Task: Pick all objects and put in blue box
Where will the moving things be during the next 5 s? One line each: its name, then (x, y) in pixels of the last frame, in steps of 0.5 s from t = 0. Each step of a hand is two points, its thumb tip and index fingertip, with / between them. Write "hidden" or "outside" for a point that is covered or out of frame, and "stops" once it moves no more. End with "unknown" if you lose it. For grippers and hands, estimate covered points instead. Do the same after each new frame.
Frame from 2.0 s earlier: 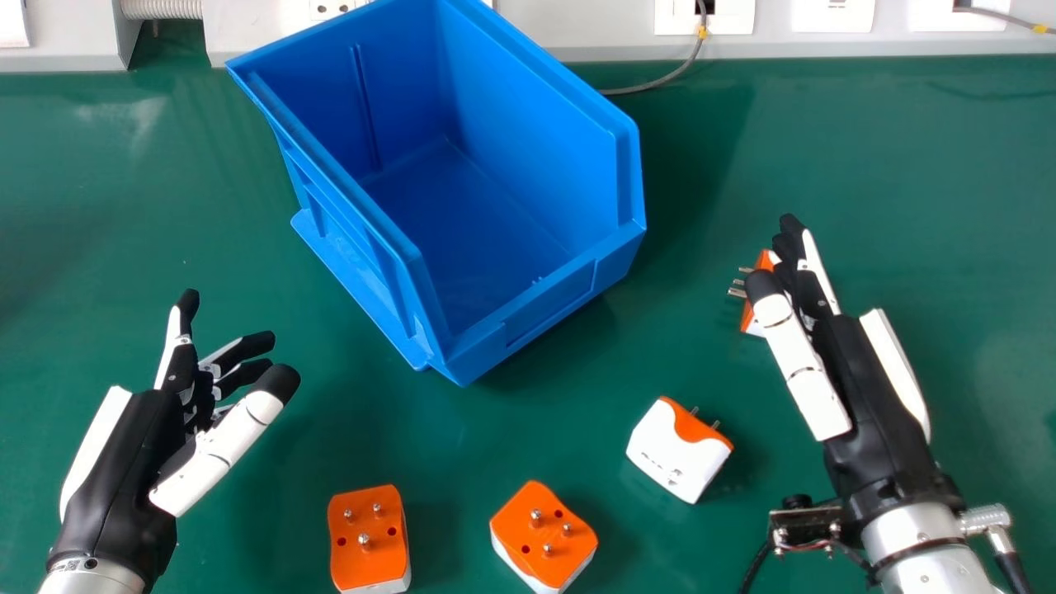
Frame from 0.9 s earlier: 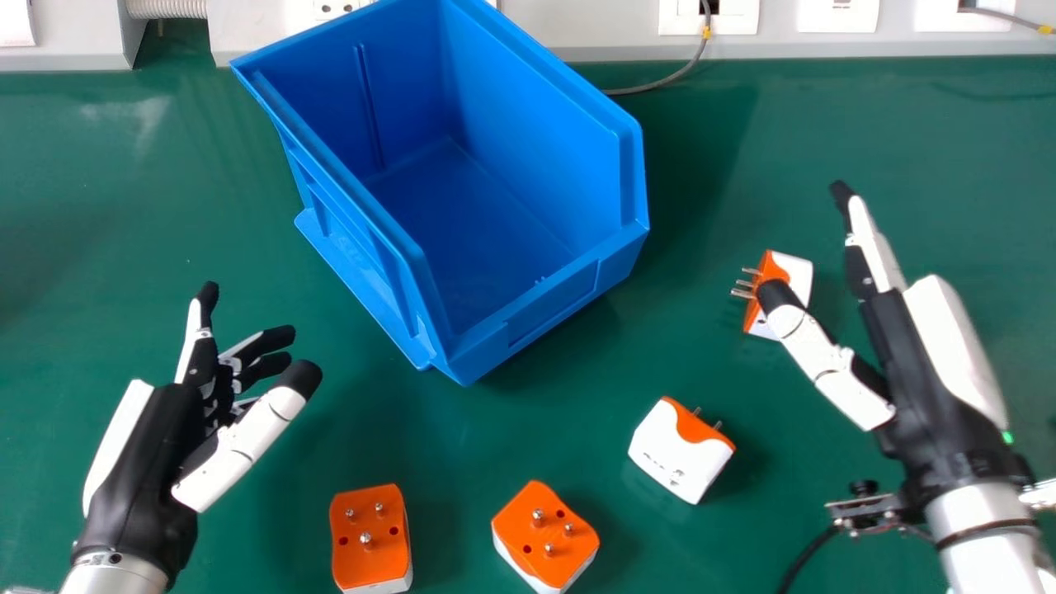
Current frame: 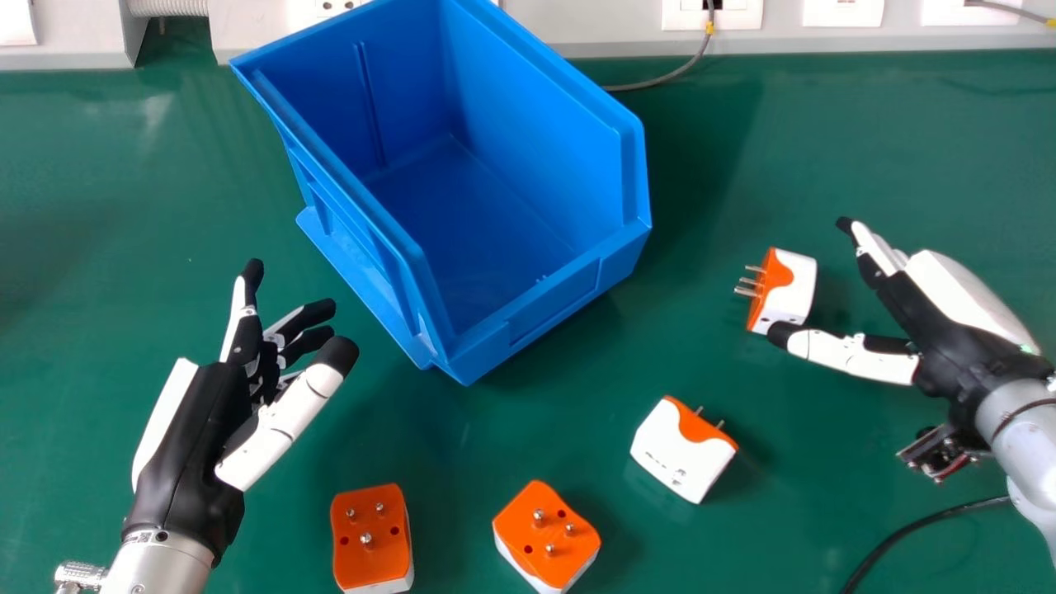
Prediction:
orange and white plug adapter: (777, 295) (777, 295) (777, 295) (777, 295) (776, 294) (776, 294) (776, 294) (772, 289) (769, 280) (770, 264) (785, 244)
left robot hand: (345, 346)/(254, 266) (343, 337)/(254, 262) (342, 337)/(254, 262) (340, 338)/(253, 263) (339, 339)/(251, 265) (337, 341)/(249, 267) (337, 342)/(249, 267) (343, 338)/(254, 262) (346, 338)/(257, 262) (341, 335)/(251, 261) (323, 324)/(231, 255)
right robot hand: (774, 332)/(842, 223) (751, 318)/(813, 219) (741, 328)/(798, 222) (744, 337)/(788, 222) (755, 346)/(783, 222) (767, 355)/(777, 221) (777, 353)/(777, 239) (771, 337)/(784, 239) (761, 325)/(784, 234) (761, 312)/(794, 218) (772, 299)/(817, 198)

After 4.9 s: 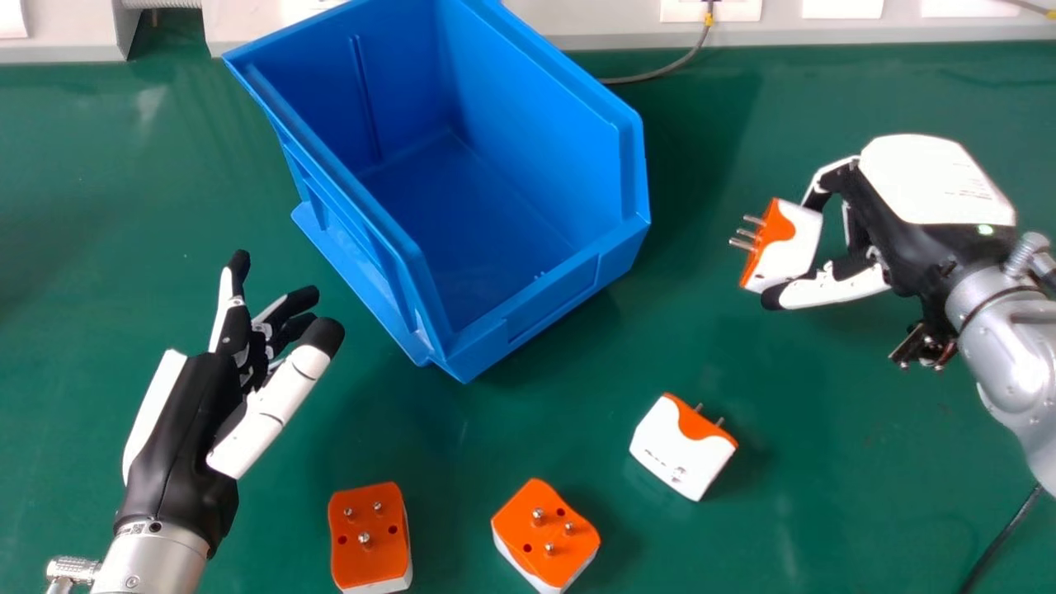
orange and white plug adapter: (779, 246) (808, 234) (726, 252) (605, 173) (483, 93) (426, 79) (425, 118) (435, 166) (432, 178) (418, 169) (396, 174)
left robot hand: (332, 327)/(241, 256) (287, 315)/(190, 252) (251, 317)/(144, 261) (259, 312)/(159, 257) (267, 306)/(174, 253) (269, 308)/(183, 256) (277, 311)/(192, 257) (287, 314)/(201, 257) (293, 309)/(207, 252) (295, 299)/(211, 244) (292, 295)/(211, 245)
right robot hand: (767, 299)/(810, 201) (790, 302)/(843, 186) (708, 328)/(752, 198) (603, 244)/(626, 113) (498, 160)/(500, 28) (449, 137)/(446, 19) (452, 170)/(443, 63) (465, 214)/(448, 116) (455, 220)/(446, 123) (442, 201)/(457, 95) (480, 176)/(538, 52)

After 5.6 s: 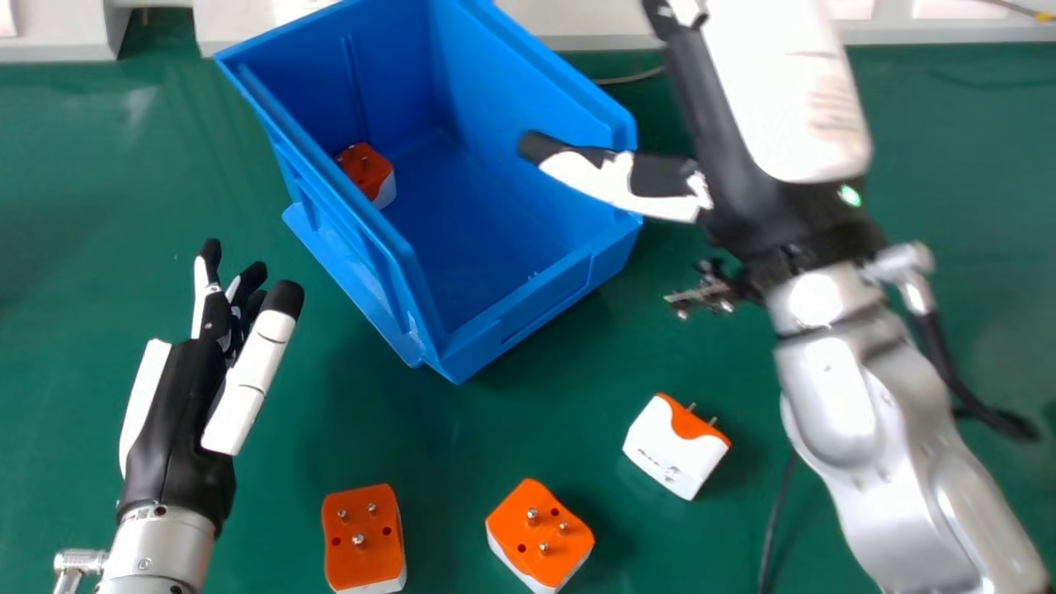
left robot hand: (289, 289)/(211, 246) (281, 291)/(203, 245) (275, 294)/(199, 249) (268, 297)/(192, 253) (256, 299)/(182, 254) (249, 299)/(177, 255) (243, 295)/(168, 251) (241, 294)/(165, 248) (241, 287)/(163, 239) stops
right robot hand: (526, 145)/(635, 0) (613, 301)/(695, 80) (615, 408)/(677, 222) (615, 492)/(661, 336) (607, 482)/(651, 340) (615, 469)/(659, 337) (637, 470)/(685, 346) (668, 495)/(698, 371) (672, 498)/(696, 373) (666, 493)/(688, 381) (667, 489)/(682, 387)

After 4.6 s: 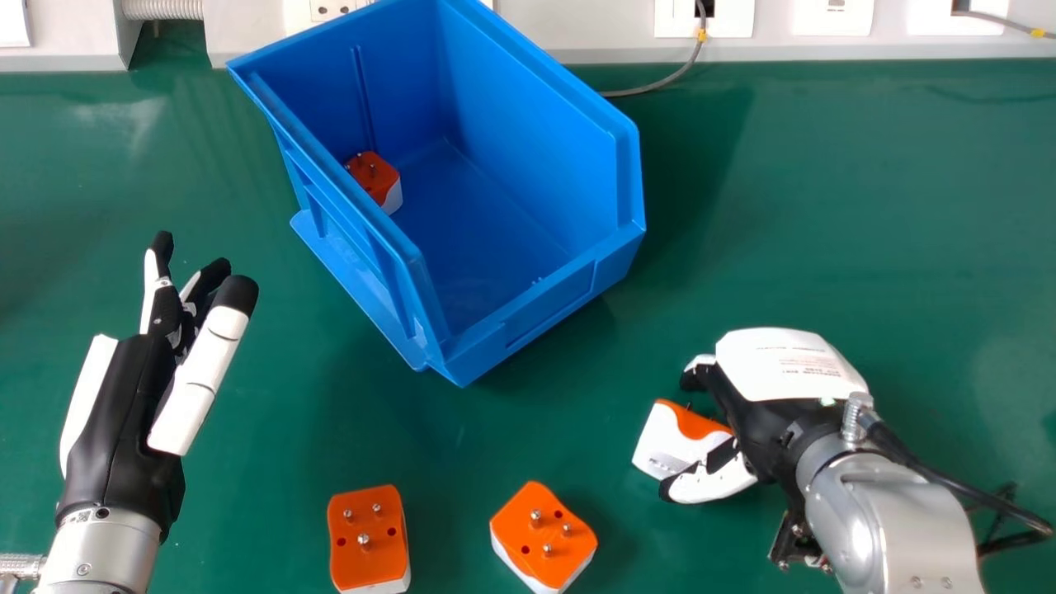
orange and white plug adapter: (683, 447) (685, 445) (688, 443) (696, 402) (711, 332) (621, 239) (529, 170) (475, 146) (451, 148) (451, 178) (431, 188)
left robot hand: (243, 284)/(163, 238) (244, 282)/(166, 236) (246, 279)/(168, 235) (246, 274)/(169, 230) (246, 273)/(170, 228) (251, 271)/(175, 228) (254, 273)/(178, 230) (253, 280)/(177, 237) (257, 282)/(181, 238) (267, 278)/(189, 232) (275, 273)/(194, 227)
right robot hand: (665, 492)/(686, 383) (667, 489)/(681, 388) (669, 486)/(676, 393) (668, 453)/(684, 350) (667, 393)/(702, 273) (576, 305)/(605, 178) (493, 237)/(510, 112) (455, 212)/(462, 95) (441, 210)/(440, 100) (437, 226)/(444, 94) (402, 177)/(436, 31)

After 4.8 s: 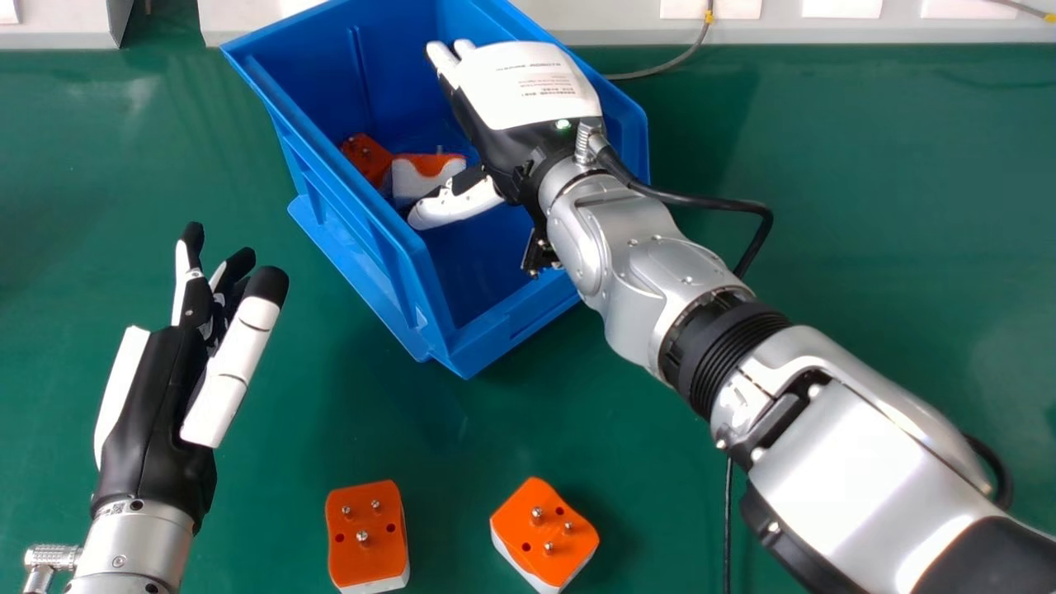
orange and white plug adapter: (543, 536) (543, 536) (543, 536) (543, 536) (543, 536) (543, 536) (539, 531) (533, 525) (529, 520) (528, 500) (535, 472)
left robot hand: (272, 276)/(193, 229) (278, 269)/(196, 223) (278, 283)/(196, 240) (272, 320)/(186, 271) (267, 341)/(179, 291) (263, 345)/(174, 294) (259, 345)/(170, 294) (257, 343)/(170, 294) (257, 339)/(169, 292) (256, 333)/(167, 287) (254, 327)/(165, 279)
right robot hand: (412, 221)/(432, 49) (386, 110)/(442, 3) (466, 212)/(518, 37) (529, 412)/(590, 220) (535, 547)/(594, 347) (510, 588)/(550, 406) (505, 592)/(527, 419) (498, 592)/(510, 413) (497, 588)/(498, 408) (505, 559)/(498, 407) (518, 519)/(510, 418)

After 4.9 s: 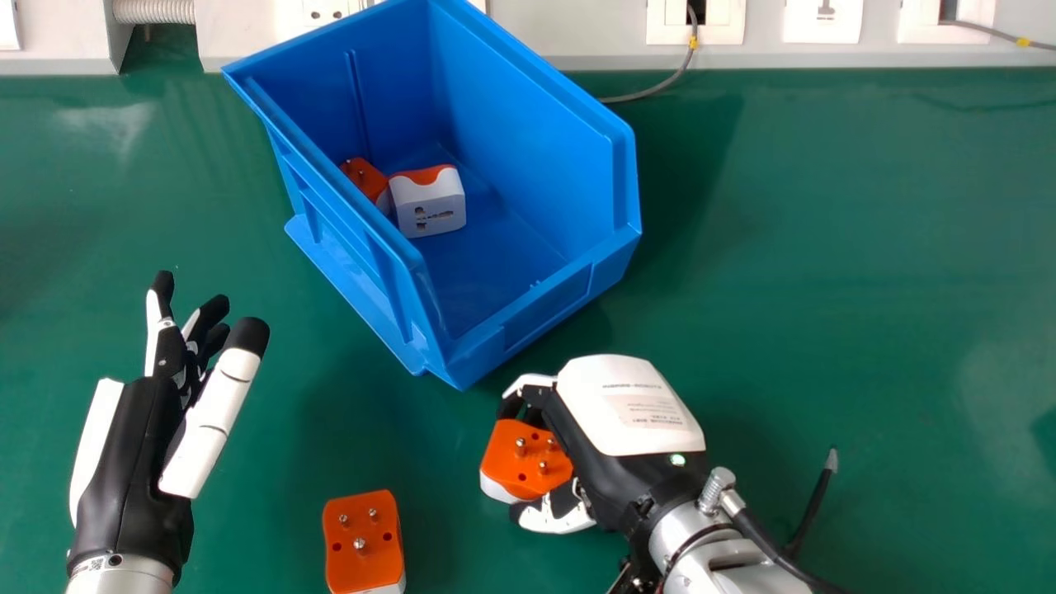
orange and white plug adapter: (531, 467) (549, 493) (567, 519) (603, 478) (616, 309) (528, 147) (464, 115) (491, 172) (507, 206) (491, 224) (473, 228)
left robot hand: (254, 327)/(165, 279) (255, 328)/(165, 279) (255, 329)/(165, 280) (256, 327)/(167, 279) (260, 320)/(173, 273) (263, 316)/(176, 270) (265, 320)/(177, 273) (270, 324)/(181, 275) (273, 323)/(184, 273) (276, 319)/(186, 269) (277, 315)/(188, 265)
right robot hand: (515, 513)/(507, 412) (531, 543)/(524, 438) (547, 573)/(542, 463) (579, 537)/(579, 421) (586, 370)/(590, 251) (500, 202)/(498, 90) (437, 160)/(432, 59) (451, 206)/(449, 112) (467, 224)/(460, 141) (446, 209)/(450, 98) (411, 157)/(441, 19)

